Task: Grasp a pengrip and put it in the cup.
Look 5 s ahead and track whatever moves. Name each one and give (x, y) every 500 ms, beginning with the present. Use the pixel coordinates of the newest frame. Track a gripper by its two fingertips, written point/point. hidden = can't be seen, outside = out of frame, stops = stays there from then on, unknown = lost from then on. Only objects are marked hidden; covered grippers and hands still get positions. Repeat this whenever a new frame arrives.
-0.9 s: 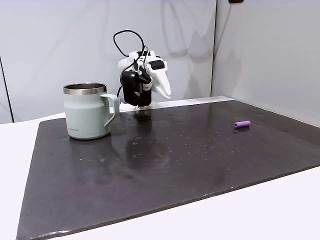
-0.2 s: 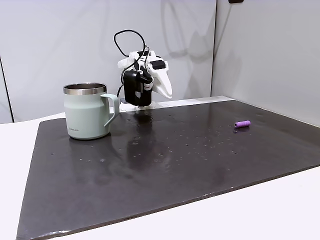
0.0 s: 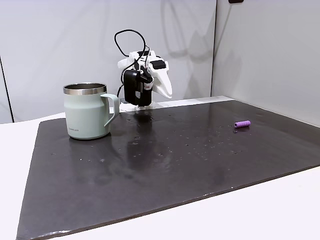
purple pen grip: (242, 124) (242, 124) (242, 124) (242, 124) (242, 124) (242, 124) (242, 124) (242, 124) (243, 106) (245, 83) (231, 55)
white robot gripper: (170, 98)/(171, 94) (178, 74)/(178, 70) (194, 57)/(196, 53) (213, 69)/(220, 64) (229, 85)/(241, 81) (238, 109)/(250, 110) (235, 124)/(248, 127) (240, 124)/(246, 126) (242, 106)/(248, 108) (244, 82)/(250, 83) (230, 54)/(236, 54)

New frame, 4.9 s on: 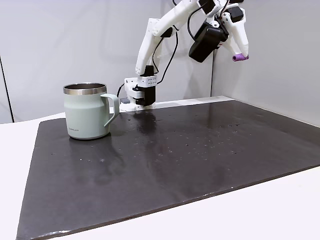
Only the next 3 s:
purple pen grip: (241, 57) (192, 45) (123, 43) (89, 48) hidden hidden hidden
white robot gripper: (239, 56)/(246, 56) (191, 44)/(198, 45) (128, 43)/(128, 44) (95, 48)/(93, 50) (90, 56)/(88, 49) (90, 62)/(86, 44) (90, 61)/(86, 42)

